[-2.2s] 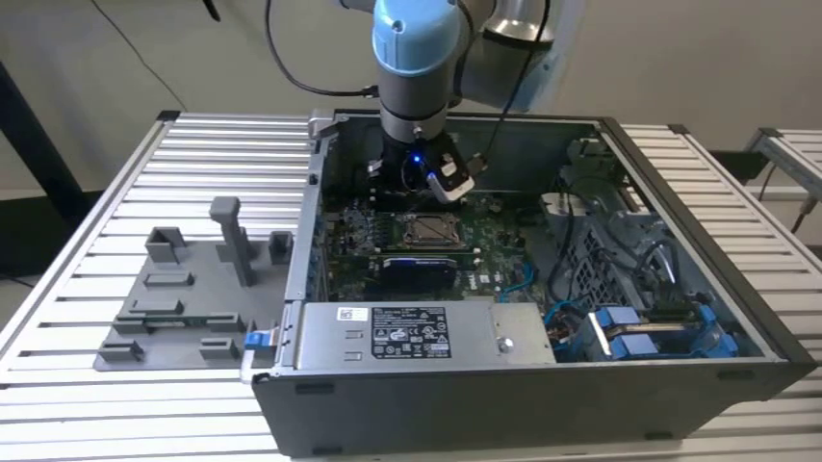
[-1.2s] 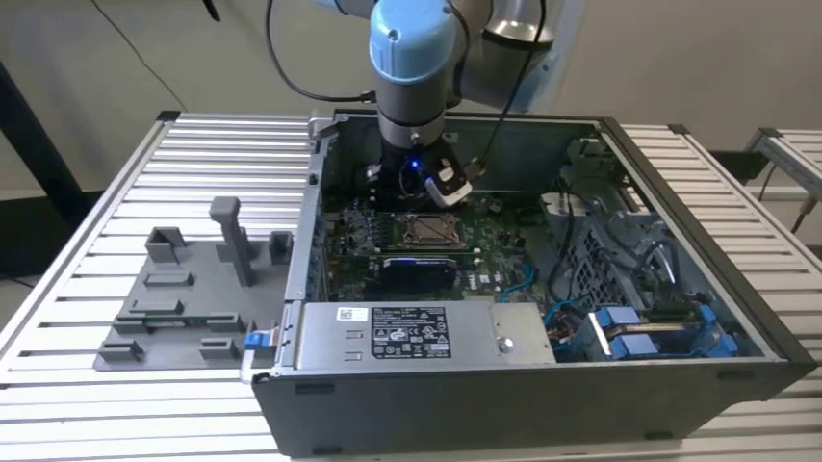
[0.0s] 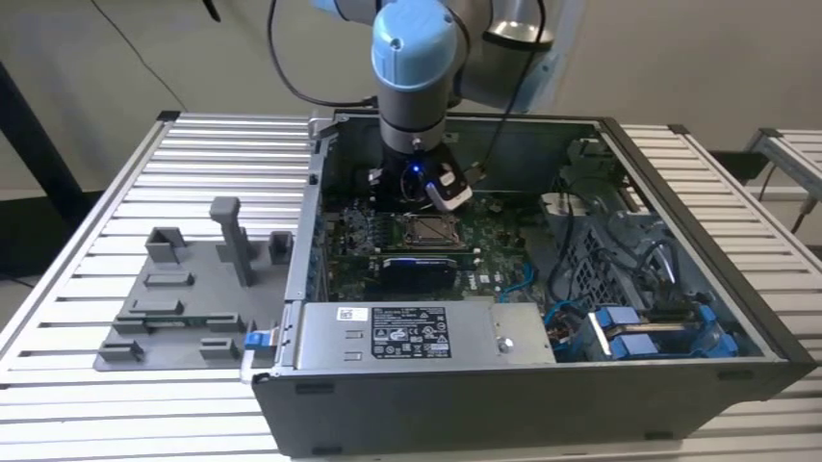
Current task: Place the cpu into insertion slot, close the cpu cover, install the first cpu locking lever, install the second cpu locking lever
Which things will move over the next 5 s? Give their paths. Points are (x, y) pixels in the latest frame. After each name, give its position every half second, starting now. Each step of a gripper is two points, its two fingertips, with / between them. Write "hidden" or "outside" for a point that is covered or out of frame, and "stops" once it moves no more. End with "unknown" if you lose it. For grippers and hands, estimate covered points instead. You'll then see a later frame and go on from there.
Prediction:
gripper: (411, 209)/(411, 209) (416, 210)/(416, 210) (421, 210)/(420, 210) (425, 210)/(425, 210) (429, 210)/(429, 210) (433, 210)/(433, 210) stops

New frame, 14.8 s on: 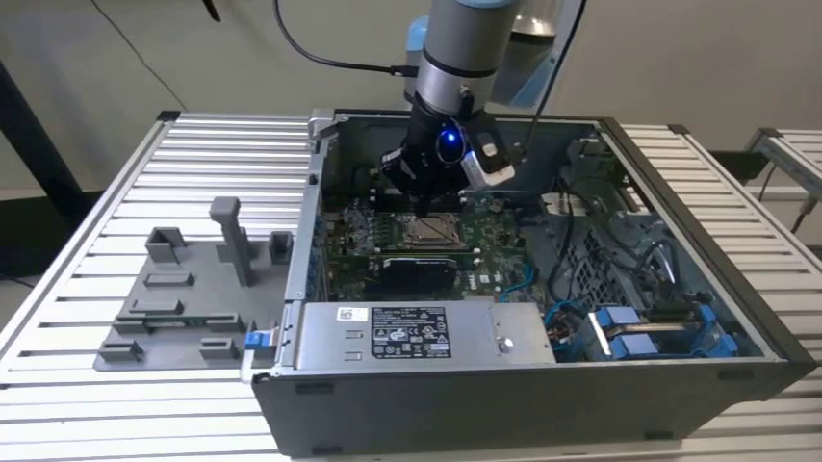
gripper: (422, 215)/(421, 215) (421, 215)/(420, 215) (418, 215)/(418, 215) (417, 217)/(417, 217) (415, 219)/(415, 219) (411, 221)/(411, 221) (408, 224)/(407, 224) (406, 228)/(406, 228) (403, 230)/(402, 230) stops

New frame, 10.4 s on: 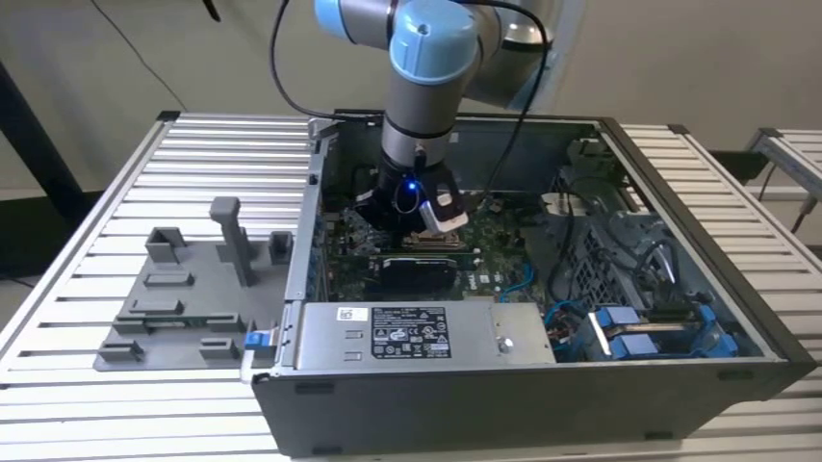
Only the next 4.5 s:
gripper: (396, 249)/(395, 249) (395, 248)/(394, 248) (395, 242)/(394, 242) (395, 228)/(395, 228) (396, 216)/(396, 216) (397, 209)/(396, 209) (399, 212)/(398, 212) (406, 212)/(406, 212) (410, 207)/(410, 207) (411, 196)/(411, 196)

